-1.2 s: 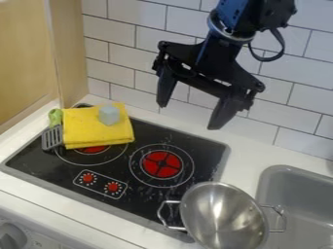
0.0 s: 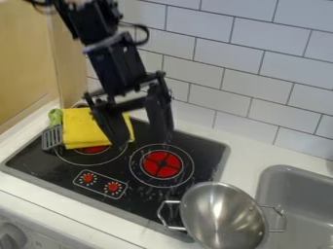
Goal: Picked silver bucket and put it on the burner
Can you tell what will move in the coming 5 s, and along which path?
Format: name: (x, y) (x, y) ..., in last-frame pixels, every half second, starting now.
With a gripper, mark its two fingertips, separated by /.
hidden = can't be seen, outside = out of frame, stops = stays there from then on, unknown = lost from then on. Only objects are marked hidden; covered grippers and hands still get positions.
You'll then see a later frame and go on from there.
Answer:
silver two-handled pot: (224, 217) (224, 217) (224, 217) (225, 216) (227, 214) (229, 211) (227, 193) (210, 160) (179, 132) (161, 133) (153, 140)
black robot gripper: (121, 145)/(163, 141) (139, 169)/(180, 165) (156, 192)/(196, 188) (169, 203)/(201, 200) (179, 205)/(199, 204) (189, 207)/(198, 208) (187, 191)/(194, 192) (170, 160)/(176, 160) (143, 134)/(149, 134) (127, 137)/(134, 137) (121, 143)/(127, 143)

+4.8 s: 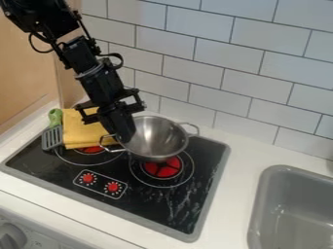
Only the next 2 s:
silver two-handled pot: (152, 138) (153, 142) (155, 145) (155, 146) (155, 148)
black robot gripper: (121, 142)/(127, 142) (122, 145)/(129, 145) (123, 147)/(132, 147) (119, 147)/(138, 146) (116, 148)/(144, 146)

